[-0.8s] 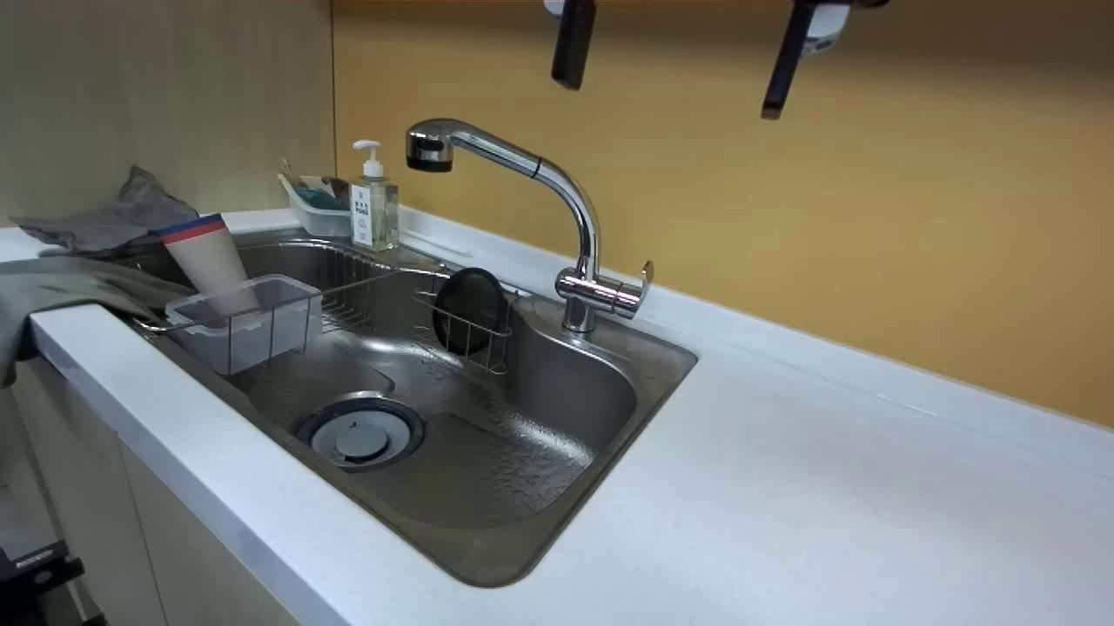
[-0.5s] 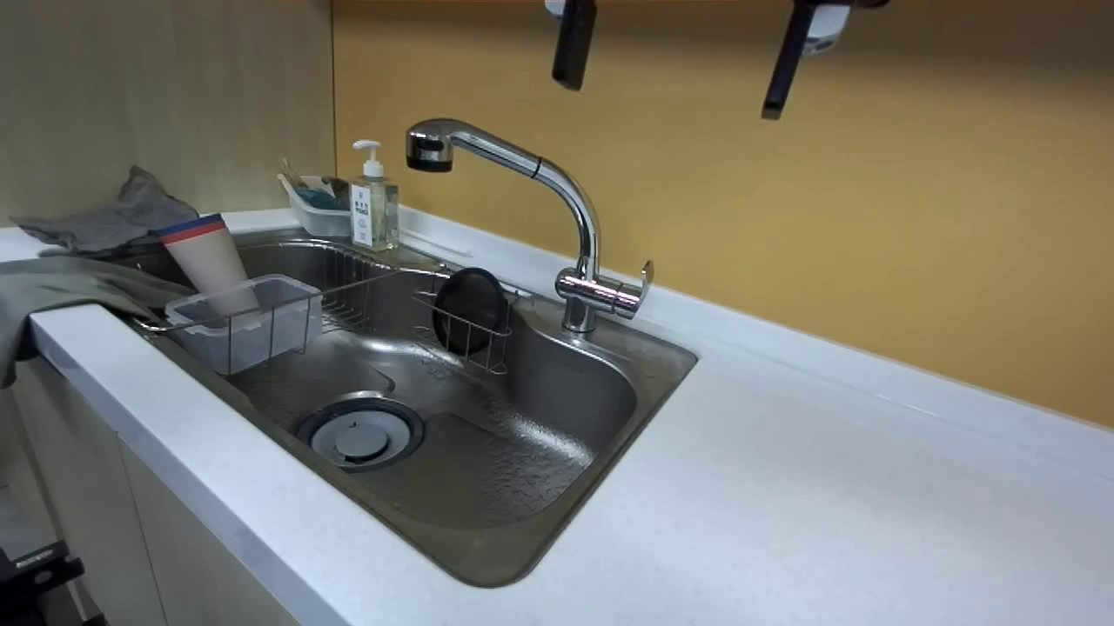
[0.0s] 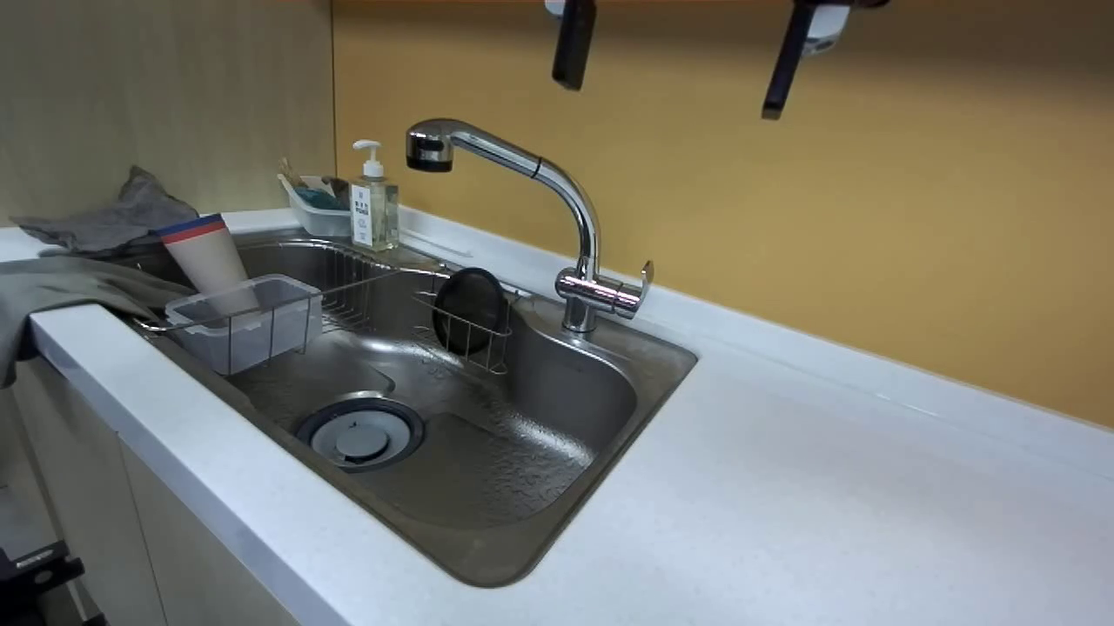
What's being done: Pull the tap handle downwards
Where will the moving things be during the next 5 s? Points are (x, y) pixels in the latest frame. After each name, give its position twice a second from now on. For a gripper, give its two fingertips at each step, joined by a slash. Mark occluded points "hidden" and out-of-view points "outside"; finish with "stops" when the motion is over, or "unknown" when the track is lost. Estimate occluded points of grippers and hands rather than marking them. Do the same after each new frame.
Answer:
gripper: (759, 114)/(576, 86) (801, 152)/(652, 138) (814, 225)/(704, 210) (749, 256)/(671, 238) (749, 257)/(674, 239) (730, 273)/(664, 253) (698, 273)/(640, 252) (694, 283)/(637, 261) (707, 296)/(649, 273) (727, 313)/(667, 289) (733, 309)/(672, 285)

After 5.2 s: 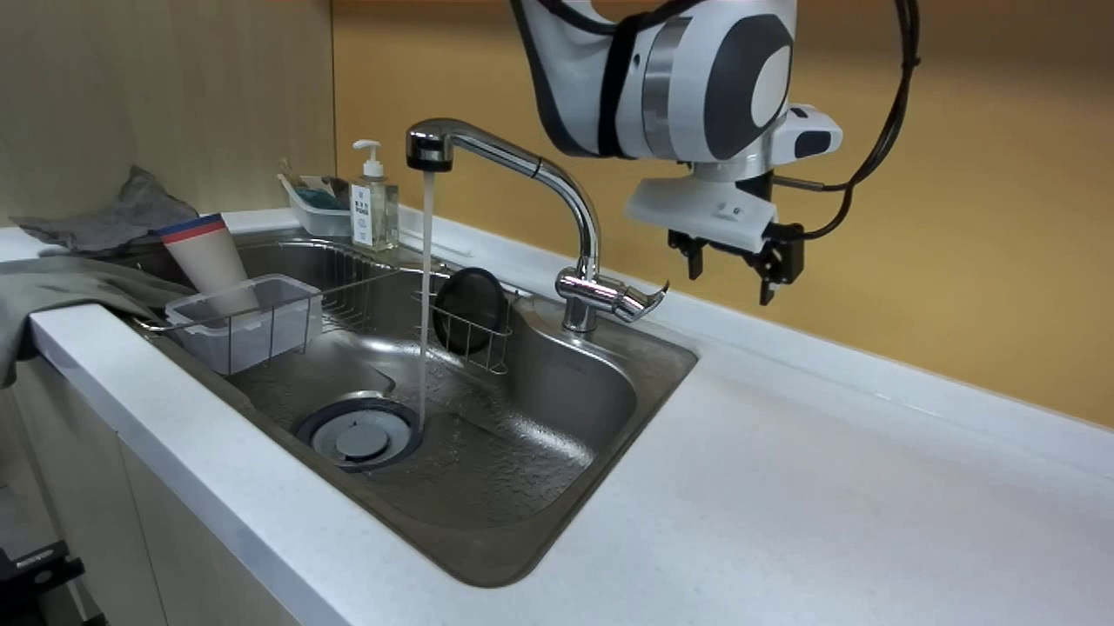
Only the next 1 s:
gripper: (763, 299)/(698, 277) (789, 274)/(718, 256) (704, 272)/(642, 243)

